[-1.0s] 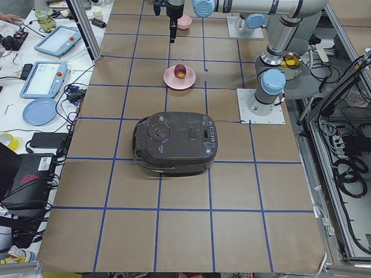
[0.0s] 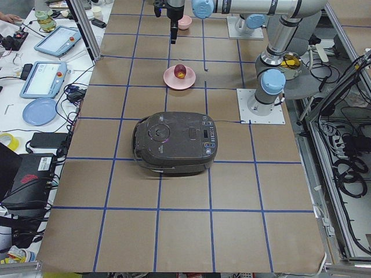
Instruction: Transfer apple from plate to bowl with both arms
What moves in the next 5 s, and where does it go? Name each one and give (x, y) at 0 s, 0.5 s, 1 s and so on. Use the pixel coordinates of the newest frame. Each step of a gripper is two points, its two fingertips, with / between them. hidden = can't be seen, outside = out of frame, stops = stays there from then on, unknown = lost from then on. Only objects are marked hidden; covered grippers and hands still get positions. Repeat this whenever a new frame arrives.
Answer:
red apple: (180, 71) (180, 71) (180, 71) (180, 71) (180, 71) (177, 66) (171, 56) (167, 48) (169, 42) (170, 38) (169, 38)
black robot gripper: (173, 44)/(173, 39) (172, 52)/(172, 47) (173, 59)/(173, 54) (176, 66)/(176, 60) (180, 72)/(180, 66) (178, 69)/(178, 63) (173, 60)/(173, 55) (169, 52)/(169, 47) (171, 46)/(171, 41) (173, 42)/(173, 37) (172, 42)/(172, 37)

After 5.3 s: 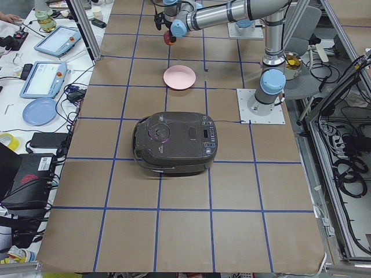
red apple: (169, 38) (169, 38) (169, 38) (170, 38) (172, 38) (176, 39) (181, 40) stops
black robot gripper: (172, 42)/(172, 37) (172, 42)/(172, 37) (172, 42)/(172, 37) (173, 42)/(173, 37) (175, 42)/(175, 37) (179, 42)/(179, 37) (183, 43)/(183, 38) (183, 44)/(183, 39) (178, 43)/(178, 38) (172, 41)/(172, 36) (171, 43)/(171, 38)

